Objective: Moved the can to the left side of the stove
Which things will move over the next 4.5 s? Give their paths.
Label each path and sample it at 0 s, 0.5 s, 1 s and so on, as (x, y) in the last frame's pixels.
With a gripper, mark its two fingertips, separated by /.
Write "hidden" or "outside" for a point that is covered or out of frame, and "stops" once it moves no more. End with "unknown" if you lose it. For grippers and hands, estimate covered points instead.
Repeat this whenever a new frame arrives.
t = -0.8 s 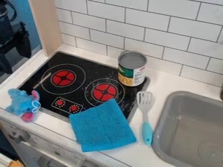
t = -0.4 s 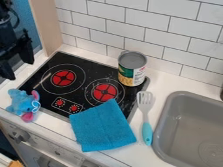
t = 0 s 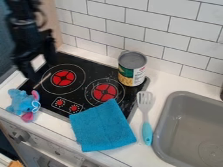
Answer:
green and yellow can: (132, 69) (132, 69) (132, 69) (132, 69) (132, 69) (125, 65) (104, 65) (82, 65) (61, 66) (39, 67)
black robot gripper: (34, 80)/(52, 64) (84, 81)/(101, 66) (124, 84)/(139, 68) (146, 82)/(160, 67) (150, 81)/(161, 67) (136, 76)/(148, 62) (114, 76)/(124, 61) (94, 73)/(103, 59) (74, 71)/(83, 57) (54, 69)/(62, 54)

